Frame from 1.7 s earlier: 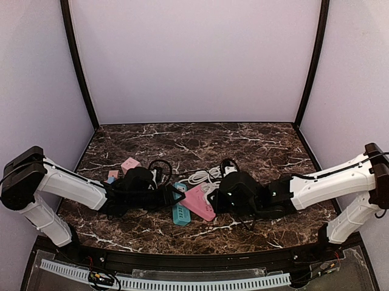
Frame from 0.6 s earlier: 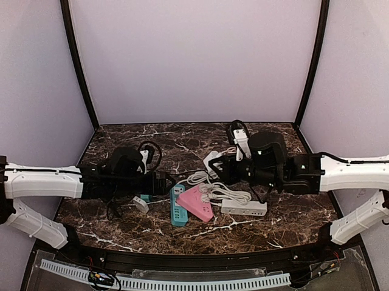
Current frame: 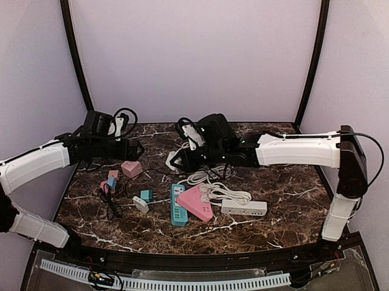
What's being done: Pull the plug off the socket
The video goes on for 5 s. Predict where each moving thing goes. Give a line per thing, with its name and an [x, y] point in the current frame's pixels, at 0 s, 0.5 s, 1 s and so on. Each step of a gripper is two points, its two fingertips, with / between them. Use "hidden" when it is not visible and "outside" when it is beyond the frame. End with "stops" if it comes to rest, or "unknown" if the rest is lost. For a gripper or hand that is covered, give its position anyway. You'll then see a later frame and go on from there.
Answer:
white charger with thin cable: [173, 160] [157, 173] [147, 178] [144, 181] [143, 183] [143, 183] [143, 183] hidden hidden hidden hidden
robot's left gripper: [122, 147]/[143, 150] [122, 140]/[142, 143] [121, 141]/[141, 145] [121, 141]/[141, 145] [121, 141]/[141, 145] [122, 143]/[142, 147] [143, 180]/[161, 181] [153, 187]/[168, 183] [154, 183]/[168, 179] [156, 182]/[168, 179] [158, 181]/[168, 178]
robot's right gripper: [172, 163]/[177, 161] [154, 178]/[159, 176] [146, 182]/[150, 180] [142, 183]/[149, 180] [142, 187]/[156, 181] [153, 178]/[171, 169] [192, 191]/[210, 182] [195, 211]/[213, 199] [191, 218]/[207, 204] [190, 220]/[204, 205] [196, 215]/[208, 203]

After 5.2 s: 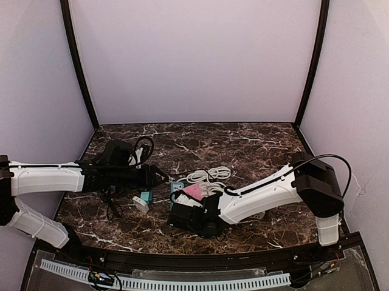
pink triangular socket: [196, 198] [197, 197] [197, 196] [197, 195] [199, 193] [201, 190] hidden [205, 181] [208, 179] [211, 177] [210, 175]
teal power strip: [177, 203] [177, 202] [177, 201] [177, 200] [176, 200] [175, 201] [170, 195] [163, 186] [162, 191] stops
round white plug: [204, 186] [204, 185] [205, 184] [205, 183] [207, 181] [208, 179] hidden hidden hidden hidden hidden
round white plug: [205, 194] [206, 193] [206, 192] [207, 191] [209, 189] [211, 187] hidden hidden hidden hidden hidden
robot's left gripper: [158, 182]/[168, 178] [163, 188]/[174, 184] [168, 192]/[180, 186] [173, 195]/[182, 189] [177, 193]/[182, 190] [175, 193]/[180, 191] [171, 187]/[177, 186] [162, 177]/[167, 176] [151, 170]/[168, 165] [146, 136]/[165, 136] [163, 143]/[175, 144]
robot's right gripper: [197, 213]/[206, 203] [200, 209]/[207, 202] [201, 209]/[207, 201] [201, 208]/[207, 201] [201, 207]/[207, 200] [203, 203]/[210, 197] [206, 198]/[213, 193] [207, 193]/[214, 189] [213, 192]/[220, 187] [216, 192]/[223, 187] [220, 190]/[226, 184]

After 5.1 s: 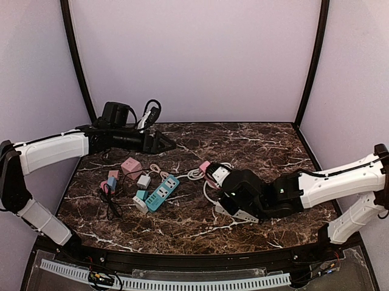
pink triangular socket: [210, 175] [195, 170] [190, 172] [192, 179] [193, 186] [192, 192] [192, 194] [192, 194] [192, 194] [190, 192] [188, 190]
white power strip: [237, 212] [235, 210] hidden hidden hidden [232, 207] [232, 207] [232, 207] [232, 207] [227, 214] [216, 220]
round white plug: hidden [198, 160] [194, 159] [194, 166] [194, 173] hidden [200, 181] stops
round white plug: hidden hidden [199, 165] hidden hidden [201, 191] [201, 191] [201, 191] [201, 191] [199, 192] [197, 192]
robot's left gripper: [165, 147]/[176, 146] [176, 160]/[185, 154] [178, 166]/[187, 160] [178, 170]/[186, 165] [179, 177]/[186, 172] [180, 180]/[187, 176] [178, 181]/[187, 179] [183, 178]/[193, 177] [188, 185]/[194, 184] [189, 183]/[194, 182] [189, 177]/[192, 177]
robot's right gripper: [219, 190]/[225, 183] [202, 183]/[208, 176] [199, 182]/[204, 175] [198, 184]/[202, 177] [189, 197]/[196, 183] [186, 187]/[204, 169] [200, 188]/[215, 178] [200, 190]/[214, 182] [205, 187]/[220, 179] [210, 188]/[226, 179] [208, 179]/[221, 169]

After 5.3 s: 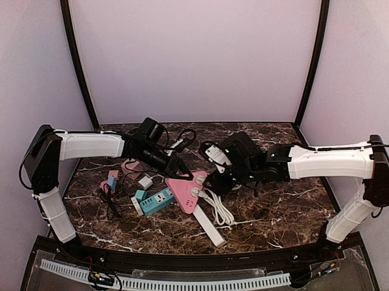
robot's right gripper: [204, 185]/[215, 175] [202, 186]/[209, 179] [203, 186]/[206, 182] [206, 187]/[209, 184] [208, 187]/[211, 183] [207, 188]/[210, 184] [204, 188]/[207, 184] [205, 188]/[208, 185] [207, 187]/[210, 183] stops

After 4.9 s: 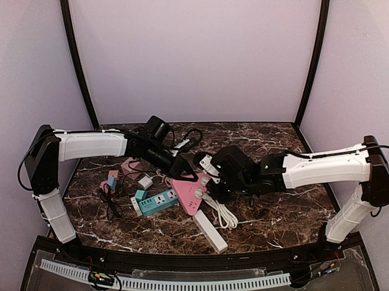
pink triangular socket: [191, 190] [184, 191] [184, 189] [184, 183] stops
white power strip: [210, 232] [208, 230] [207, 228] [206, 226] stops
round white plug: [205, 181] [200, 181] [212, 171] [221, 164] [222, 173] hidden hidden hidden hidden hidden hidden
round white plug: [199, 193] [193, 193] [192, 192] [191, 187] stops
robot's left gripper: [192, 178]/[195, 179] [185, 179]/[189, 180] [184, 180]/[188, 180] [184, 171]/[188, 172] stops
robot's right gripper: [208, 185]/[212, 182] [207, 185]/[210, 181] [208, 182]/[211, 179] [223, 170]/[227, 168] [223, 178]/[227, 177] [220, 183]/[236, 179] [222, 173]/[237, 165] [196, 198]/[206, 186] [188, 195]/[195, 184] [188, 192]/[193, 184] [192, 190]/[195, 185]

